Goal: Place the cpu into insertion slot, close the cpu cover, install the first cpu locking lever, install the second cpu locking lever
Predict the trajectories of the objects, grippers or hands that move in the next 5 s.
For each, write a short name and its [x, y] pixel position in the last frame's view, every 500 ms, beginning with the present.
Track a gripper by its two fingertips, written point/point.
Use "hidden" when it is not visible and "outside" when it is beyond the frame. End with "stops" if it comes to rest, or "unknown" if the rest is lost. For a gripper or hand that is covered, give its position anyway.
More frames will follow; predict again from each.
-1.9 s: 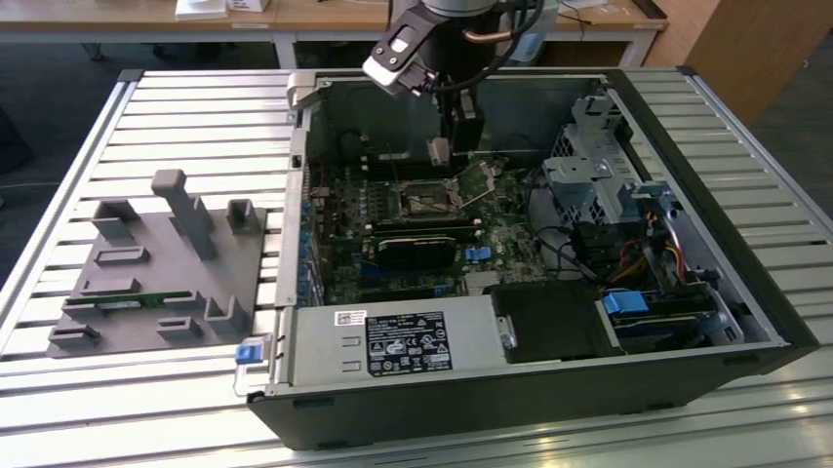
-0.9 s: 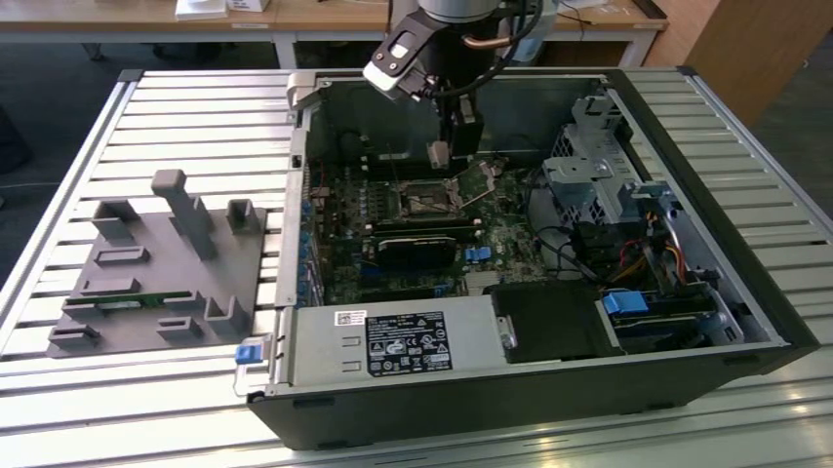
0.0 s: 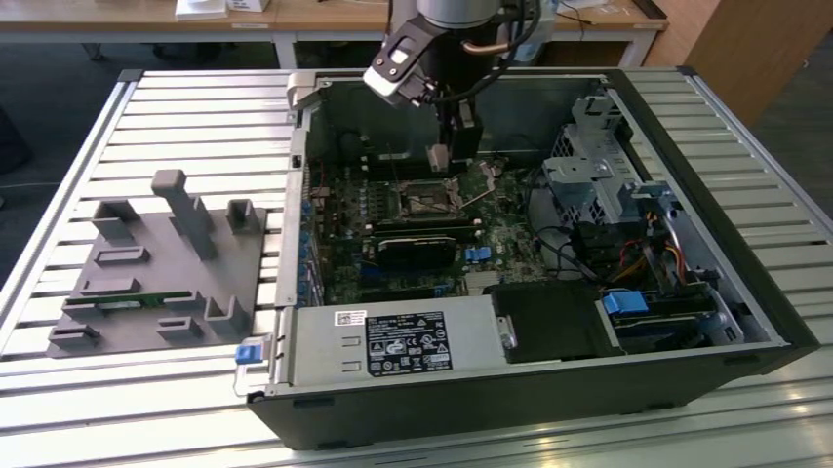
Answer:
silver cpu chip: [449, 157] [448, 161] [446, 165] [443, 168] [442, 170] [441, 172] [440, 173] [438, 175] stops
gripper: [454, 181]/[448, 157] [454, 184]/[447, 160] [452, 189]/[445, 165] [449, 192]/[443, 168] [448, 194]/[442, 170] [448, 196]/[441, 172] [447, 197]/[440, 172] [444, 199]/[438, 175] [442, 201]/[436, 177] stops

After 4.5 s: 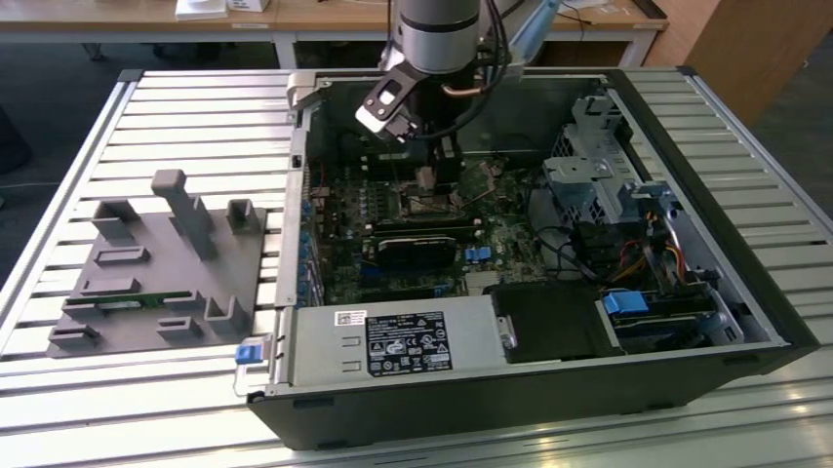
silver cpu chip: [436, 178] [434, 180] [433, 182] [431, 183] [430, 187] [428, 190] stops
gripper: [440, 201]/[435, 177] [439, 203]/[433, 180] [437, 205]/[432, 182] [435, 205]/[430, 182] [434, 208]/[429, 185] [433, 211]/[428, 188] [433, 213]/[428, 190] stops

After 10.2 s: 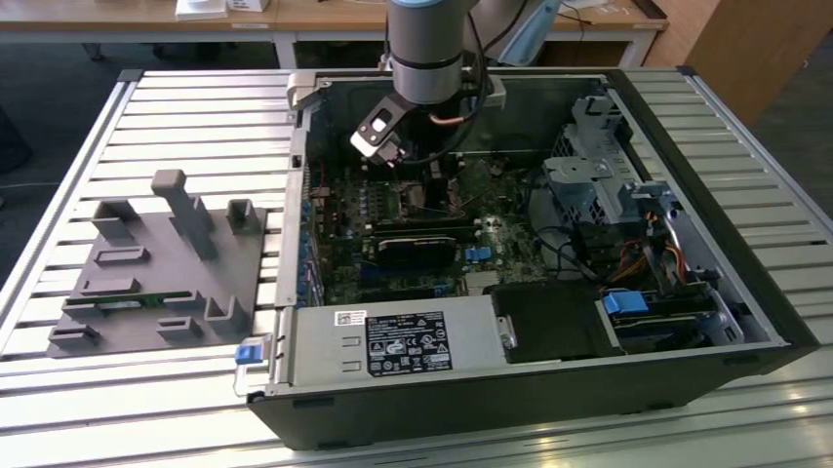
gripper: [431, 216]/[426, 190] [431, 218]/[426, 192] [431, 219]/[426, 193] [432, 221]/[427, 195] [432, 221]/[427, 195] [432, 218]/[427, 192] [433, 214]/[428, 189] [431, 209]/[428, 196] [430, 203]/[429, 199] stops

